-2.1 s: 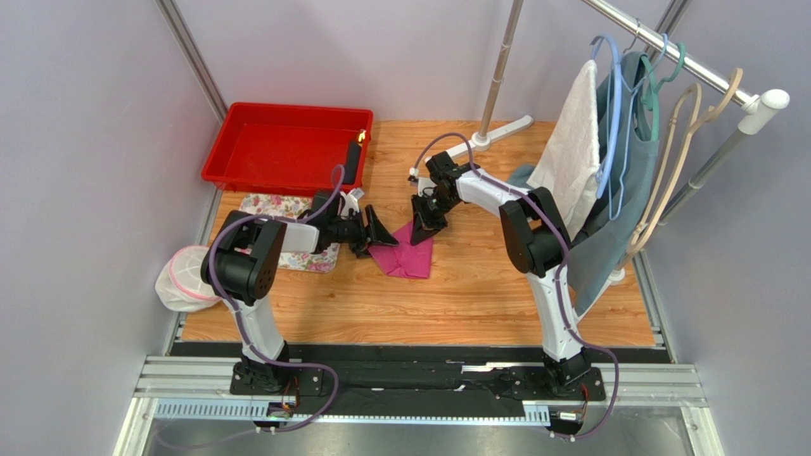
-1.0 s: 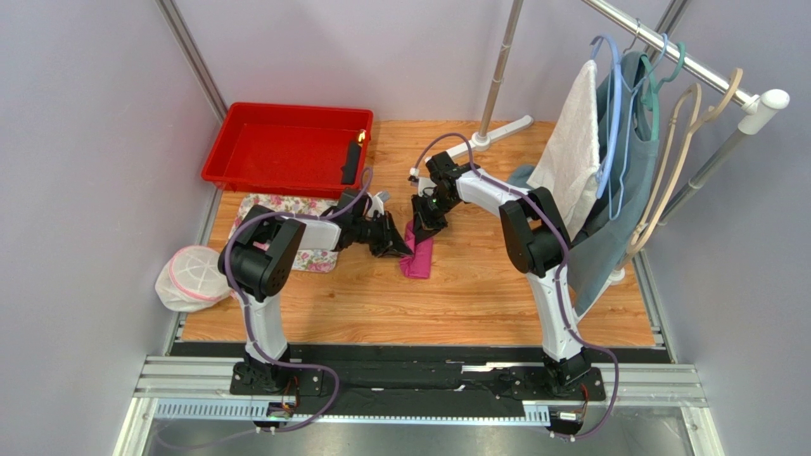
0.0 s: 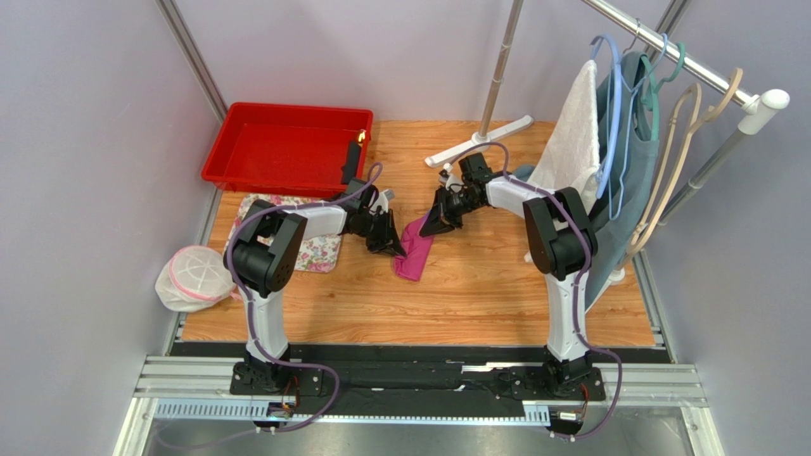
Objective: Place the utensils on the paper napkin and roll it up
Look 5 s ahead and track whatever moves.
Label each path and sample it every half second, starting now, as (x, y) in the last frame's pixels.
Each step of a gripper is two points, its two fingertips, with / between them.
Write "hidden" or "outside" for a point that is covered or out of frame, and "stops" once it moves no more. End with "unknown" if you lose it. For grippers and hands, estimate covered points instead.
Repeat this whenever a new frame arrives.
robot's left gripper: (404, 256)/(404, 256) (404, 256)/(404, 256) (406, 253)/(406, 253) (422, 253)/(422, 253) (428, 260)/(428, 260) (427, 262)/(427, 262) (427, 262)/(427, 262) (428, 263)/(428, 263) (428, 264)/(428, 264) (422, 264)/(428, 264) (416, 256)/(420, 254)

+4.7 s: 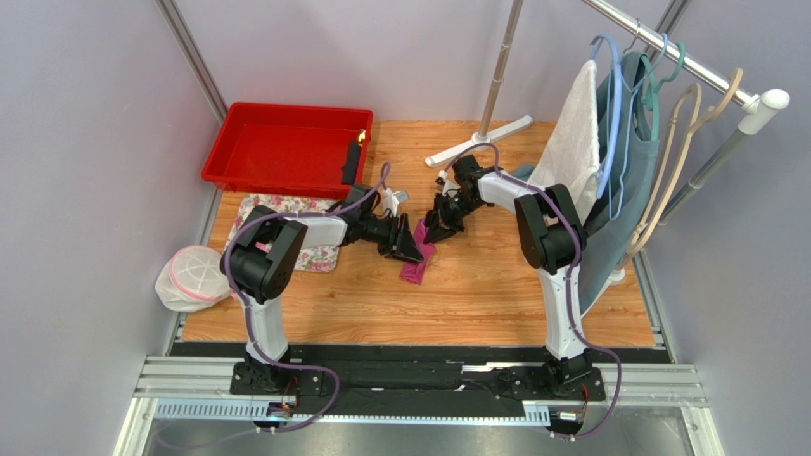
robot's left gripper: (417, 261)/(424, 259) (418, 258)/(420, 257) (421, 277)/(421, 277) (420, 277)/(420, 277) (420, 277)/(420, 277) (419, 274)/(423, 272) (422, 266)/(423, 266) (417, 277)/(417, 277) stops
robot's right gripper: (427, 243)/(427, 243) (426, 244)/(426, 244) (427, 243)/(427, 243) (426, 225)/(428, 226) (423, 250)/(424, 250) (431, 257)/(431, 257) (429, 253)/(429, 253) (427, 249)/(429, 250) (423, 228)/(436, 233) (420, 237)/(430, 240) (420, 240)/(420, 240)

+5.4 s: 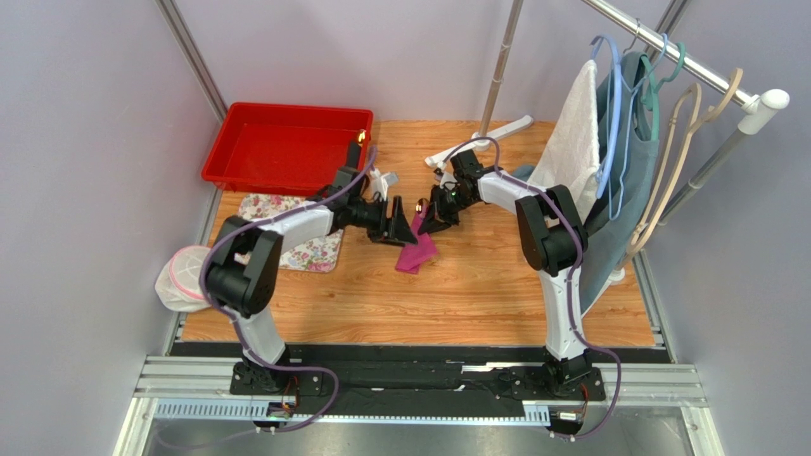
pink paper napkin: (417, 246) (415, 234) (419, 217) (410, 222) (402, 241) (399, 252) (398, 256) (398, 257) (389, 238) stops
shiny metal utensils: (416, 232) (416, 219) (417, 202) (404, 206) (394, 223) (389, 236) (387, 238) (386, 239) (376, 220) (377, 219) (379, 226)
robot's left gripper: (406, 245)/(418, 243) (367, 207)/(388, 208) (350, 194)/(366, 204) (363, 208)/(369, 227) (386, 219)/(383, 243) (396, 237)/(390, 258) (395, 244)/(392, 254) (392, 245)/(392, 245) (382, 224)/(382, 224) (381, 224)/(381, 224) (386, 233)/(386, 233)
robot's right gripper: (420, 233)/(420, 233) (418, 222)/(418, 222) (416, 207)/(416, 207) (404, 208)/(404, 208) (392, 238)/(392, 238) (390, 245)/(390, 245) (388, 249)/(388, 249) (390, 239)/(392, 227) (410, 245)/(416, 222) (417, 236)/(417, 236) (406, 232)/(406, 232)

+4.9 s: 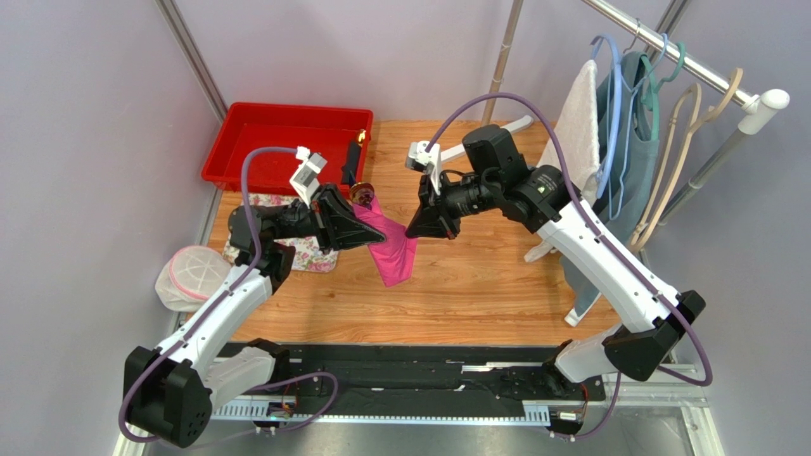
pink paper napkin: (388, 243) (383, 241) (381, 238) (391, 221) (390, 214) (386, 214) (384, 215) (386, 204) (384, 192) (380, 185) (378, 181)
shiny metal utensils: (379, 227) (379, 224) (379, 222) (375, 198) (374, 191) (377, 193) (378, 196) (382, 187) (382, 176) (378, 169) (376, 166)
robot's left gripper: (386, 234)/(386, 234) (387, 231)/(387, 231) (389, 229)/(389, 229) (385, 206)/(385, 206) (383, 201)/(383, 201) (388, 202)/(388, 202) (388, 203)/(388, 203) (387, 201)/(388, 204) (375, 189)/(381, 187) (381, 182)/(382, 180) (382, 178)/(382, 178)
robot's right gripper: (408, 233)/(408, 233) (390, 238)/(390, 238) (381, 242)/(381, 242) (414, 198)/(421, 191) (408, 214)/(420, 199) (385, 229)/(400, 214) (378, 231)/(382, 225) (379, 229)/(379, 229) (377, 206)/(377, 206) (372, 199)/(372, 198) (369, 198)/(369, 198)

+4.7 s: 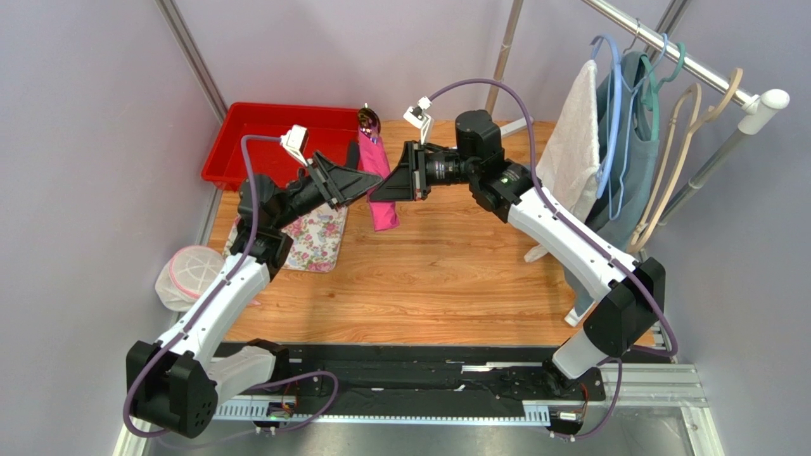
pink paper napkin: (378, 181) (377, 182) (372, 176) (345, 134) (335, 134) (333, 144) (335, 149) (337, 153) stops
shiny metal utensils: (376, 166) (377, 167) (373, 163) (347, 121) (337, 125) (335, 137) (337, 144) (340, 149) stops
robot's left gripper: (381, 181)/(382, 178) (382, 179)/(382, 179) (379, 179)/(379, 179) (348, 133)/(348, 133) (332, 125)/(332, 125) (335, 148)/(335, 148) (336, 150)/(336, 150) (339, 156)/(339, 156) (343, 156)/(343, 156) (341, 160)/(345, 155) (332, 160)/(341, 154)
robot's right gripper: (370, 198)/(370, 198) (369, 199)/(369, 199) (366, 202)/(377, 198) (393, 194)/(410, 193) (396, 201)/(413, 200) (397, 200)/(415, 200) (396, 204)/(414, 206) stops

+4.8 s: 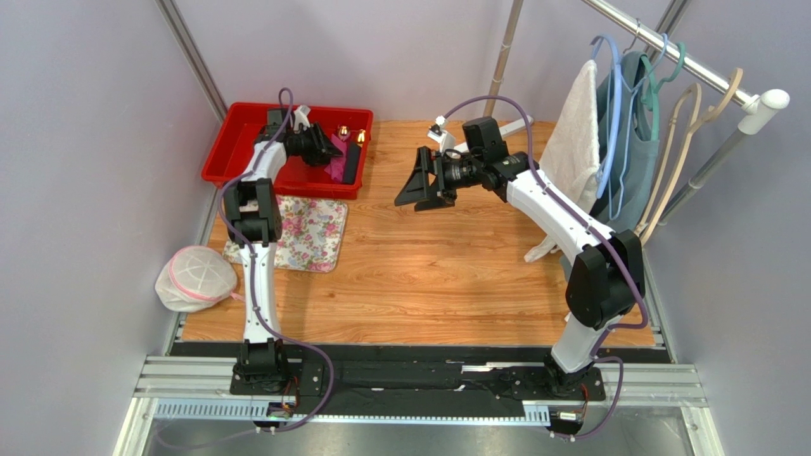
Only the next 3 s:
robot's left gripper: (336, 160)/(343, 154) (326, 161)/(336, 156) (328, 157)/(333, 155) (329, 155)/(334, 153) (306, 141)/(327, 134) (316, 138)/(348, 146) unknown
robot's right gripper: (396, 202)/(414, 208) (396, 202)/(414, 207) (396, 202)/(414, 208) (396, 202)/(414, 207) (411, 185)/(431, 189) (443, 185)/(467, 177) unknown

